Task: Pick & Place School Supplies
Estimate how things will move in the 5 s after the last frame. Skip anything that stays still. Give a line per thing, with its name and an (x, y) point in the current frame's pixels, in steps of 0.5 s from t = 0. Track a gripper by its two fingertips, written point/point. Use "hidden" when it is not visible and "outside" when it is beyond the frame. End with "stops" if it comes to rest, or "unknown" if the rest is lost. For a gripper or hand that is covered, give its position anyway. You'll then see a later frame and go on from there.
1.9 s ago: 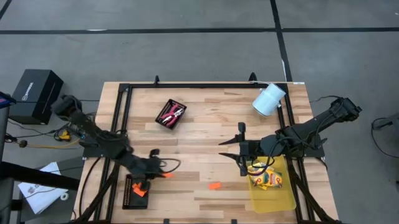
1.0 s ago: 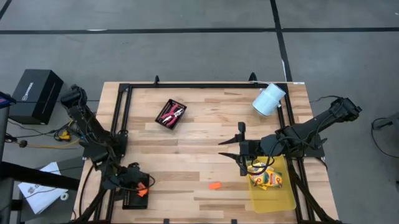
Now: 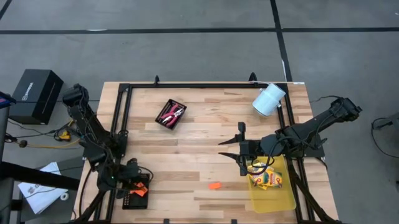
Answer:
robot's left gripper: (143, 182)/(141, 189) (166, 169)/(164, 177) (178, 167)/(177, 170) (181, 172)/(181, 172) (181, 172)/(181, 172) (181, 173)/(181, 173) (181, 173)/(181, 173) (180, 174)/(180, 174) (182, 167)/(182, 168) (203, 165)/(202, 171) (210, 170)/(209, 178)
robot's right gripper: (218, 152)/(218, 145) (219, 155)/(219, 149) (212, 176)/(212, 176) (213, 183)/(213, 183) (213, 186)/(213, 186) (212, 185)/(212, 185) (212, 180)/(212, 180) (210, 172)/(210, 172) (199, 148)/(199, 148) (217, 136)/(217, 136) (228, 139)/(228, 139)

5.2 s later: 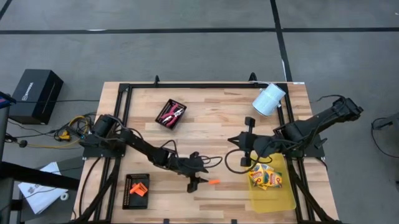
orange eraser: (214, 182) (214, 182) (214, 181) (214, 181) (213, 180) (212, 179) (206, 175) (178, 170) (158, 179) (151, 182) (145, 186)
robot's left gripper: (208, 172)/(208, 180) (208, 172)/(209, 180) (215, 177)/(215, 186) (212, 176)/(212, 185) (213, 177)/(214, 185) (212, 181)/(212, 182) (211, 174)/(211, 175) (178, 168)/(178, 169) (159, 181)/(159, 183) (153, 182)/(153, 183) (149, 184)/(149, 185)

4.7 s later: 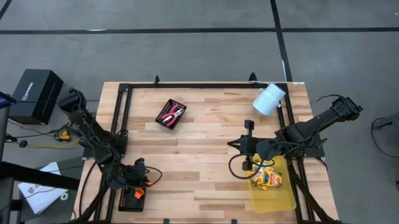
orange eraser: (149, 184) (142, 187) (137, 187) (135, 187) (137, 188) stops
robot's left gripper: (151, 184)/(150, 186) (143, 188)/(142, 189) (136, 190)/(135, 191) (133, 191)/(132, 194) (141, 184)/(139, 189) (126, 174)/(124, 180) (135, 204)/(135, 211) (151, 168)/(153, 175) (134, 124)/(135, 128) (131, 104)/(133, 107) (128, 94)/(130, 96)
robot's right gripper: (227, 143)/(227, 143) (227, 143)/(227, 143) (227, 144)/(227, 144) (227, 144)/(227, 144) (230, 146)/(230, 146) (259, 158)/(259, 158) (244, 161)/(244, 161) (213, 145)/(213, 145) (214, 115)/(214, 115) (215, 102)/(215, 102) (220, 92)/(220, 92)

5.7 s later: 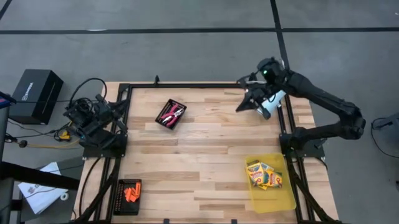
robot's left gripper: (130, 99)/(130, 100) (130, 100)/(130, 100) (135, 105)/(135, 105) (133, 102)/(133, 102) (144, 124)/(144, 124) (141, 169)/(141, 169) (145, 167)/(145, 168) (144, 166)/(144, 166) (149, 149)/(149, 149) (154, 130)/(154, 130) (155, 131)/(154, 131)
robot's right gripper: (235, 110)/(235, 110) (229, 124)/(229, 124) (234, 123)/(234, 123) (236, 125)/(236, 125) (236, 129)/(236, 129) (235, 129)/(235, 129) (235, 131)/(235, 131) (235, 135)/(235, 135) (244, 128)/(244, 128) (259, 117)/(259, 117) (259, 117)/(259, 117)

